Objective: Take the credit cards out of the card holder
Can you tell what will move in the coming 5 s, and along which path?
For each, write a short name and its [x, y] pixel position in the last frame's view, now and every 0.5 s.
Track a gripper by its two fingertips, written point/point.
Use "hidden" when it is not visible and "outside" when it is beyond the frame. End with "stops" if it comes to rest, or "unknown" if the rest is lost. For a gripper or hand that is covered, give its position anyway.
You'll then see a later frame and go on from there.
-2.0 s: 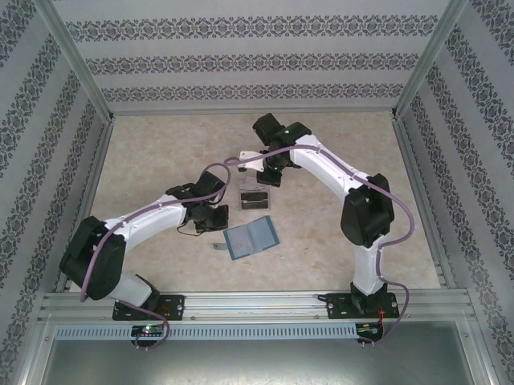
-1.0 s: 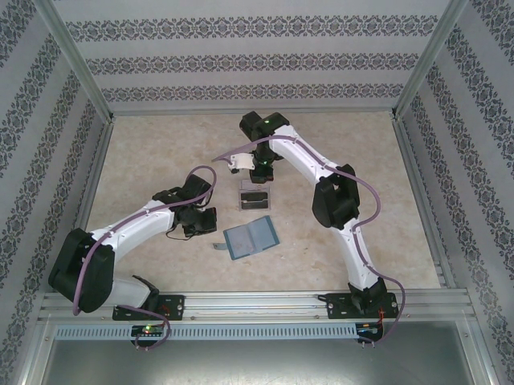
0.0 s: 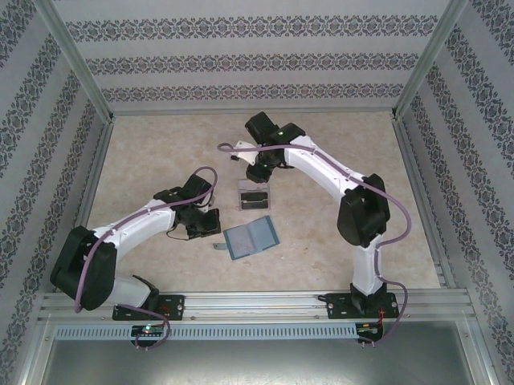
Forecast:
robot's left gripper: [218, 232]/[218, 232] [225, 242]/[225, 242] [225, 246]/[225, 246] stops
robot's right gripper: [253, 177]/[255, 173] [254, 190]/[258, 188] [244, 202]/[248, 202] [239, 225]/[243, 225] [236, 241]/[242, 242] [234, 244]/[241, 244] [243, 241]/[255, 240] [248, 239]/[261, 237] [236, 244]/[240, 243] [231, 244]/[239, 245] [237, 242]/[248, 242]

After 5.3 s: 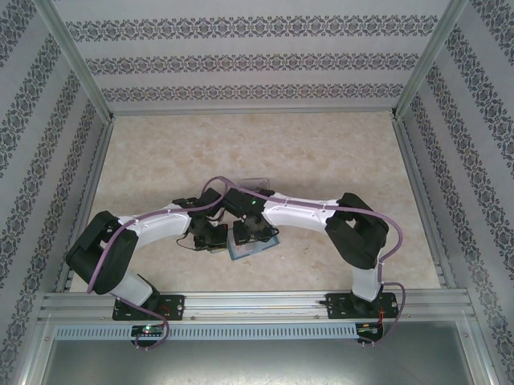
robot's left gripper: [223, 248]/[223, 248] [223, 248]/[223, 248] [223, 248]/[223, 248] [223, 247]/[223, 247] [225, 246]/[225, 246] [227, 241]/[227, 241] [230, 239]/[230, 239] [235, 238]/[235, 238] [246, 238]/[246, 238] [251, 237]/[251, 237] [251, 238]/[251, 238]
robot's right gripper: [242, 241]/[255, 239] [247, 244]/[261, 240] [251, 242]/[264, 238] [258, 241]/[269, 238] [263, 242]/[276, 238] [267, 241]/[281, 238] [264, 234]/[279, 232] [272, 234]/[284, 232] [277, 235]/[283, 234] [274, 233]/[284, 232] [272, 230]/[279, 230]

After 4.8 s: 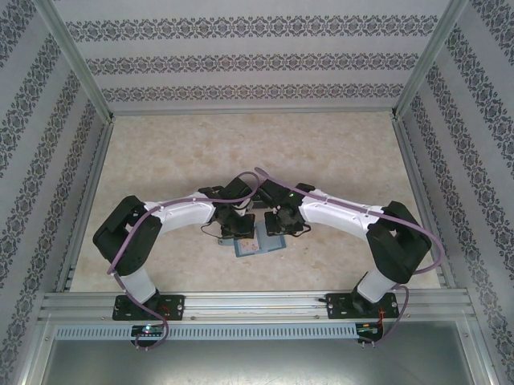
robot's left gripper: [251, 238]/[251, 238] [248, 237]/[248, 237] [239, 244]/[239, 244] [239, 244]/[239, 244] [239, 244]/[239, 244] [238, 244]/[238, 244] [241, 242]/[241, 242] stops
robot's right gripper: [273, 231]/[282, 231] [256, 228]/[260, 228] [251, 231]/[256, 232] [248, 233]/[254, 233] [249, 233]/[257, 234] [252, 234]/[260, 234] [253, 234]/[261, 234] [253, 234]/[261, 234] [255, 235]/[261, 236] [255, 233]/[257, 234] [260, 232]/[261, 233]

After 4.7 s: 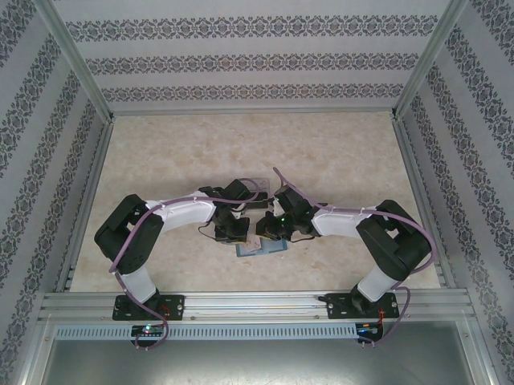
pale floral credit card: [254, 239] [260, 237] [266, 236] [268, 237] [268, 237] [267, 237] [271, 230] [268, 215] [259, 195] [254, 186] [254, 185]
robot's left gripper: [242, 242]/[242, 242] [242, 242]/[242, 242] [242, 242]/[242, 242] [242, 242]/[242, 242] [242, 242]/[242, 242] [242, 242]/[242, 242] [242, 238]/[242, 238] [232, 230]/[232, 230] [220, 241]/[221, 241] [218, 240]/[219, 240] [217, 238]/[217, 238]
robot's right gripper: [256, 233]/[258, 234] [263, 233]/[264, 233] [271, 229]/[273, 229] [268, 231]/[270, 231] [266, 233]/[271, 233] [264, 234]/[266, 234] [268, 225]/[269, 225] [271, 213]/[271, 212] [261, 194]/[261, 193] [259, 180]/[259, 180] [256, 178]/[256, 178]

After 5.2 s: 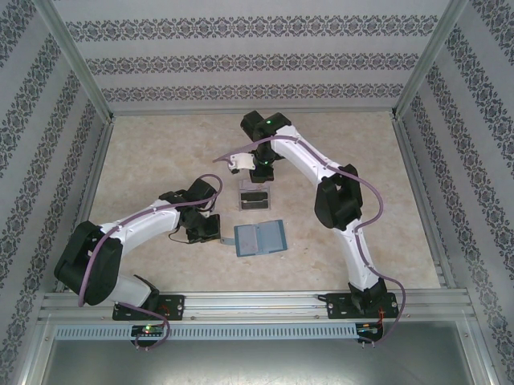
robot's left gripper: [217, 238]/[217, 238] [217, 238]/[217, 238] [219, 235]/[220, 235] [220, 235]/[220, 235] [220, 235]/[220, 235] [221, 236]/[221, 235] [228, 238]/[228, 238] [228, 240]/[228, 240] stops
robot's right gripper: [256, 181]/[256, 181] [256, 182]/[256, 177] [254, 189]/[255, 179] [256, 190]/[256, 178] [255, 183]/[256, 171] [257, 180]/[260, 168] [258, 197]/[264, 191] [258, 216]/[264, 214] [246, 230]/[250, 230] [240, 243]/[245, 243] [242, 244]/[251, 244]

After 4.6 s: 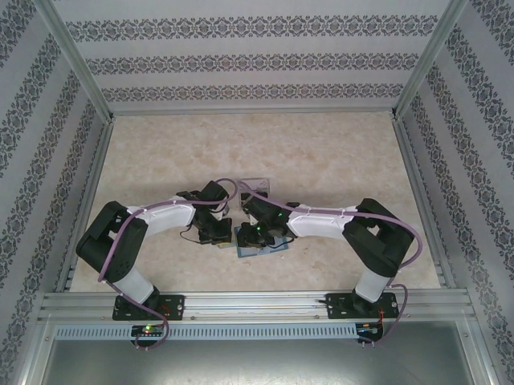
robot's left gripper: [229, 243]/[229, 243] [229, 243]/[229, 243] [228, 243]/[229, 243] [229, 243]/[229, 243] [228, 243]/[229, 243] [228, 243]/[229, 243] [231, 244]/[231, 244] [239, 239]/[240, 239] stops
robot's right gripper: [240, 244]/[245, 244] [242, 245]/[251, 244] [246, 245]/[261, 242] [255, 243]/[272, 237] [263, 242]/[280, 235] [268, 242]/[286, 237] [267, 242]/[285, 238] [265, 239]/[280, 236] [254, 230]/[263, 230] [253, 233]/[258, 234] [251, 235]/[256, 236]

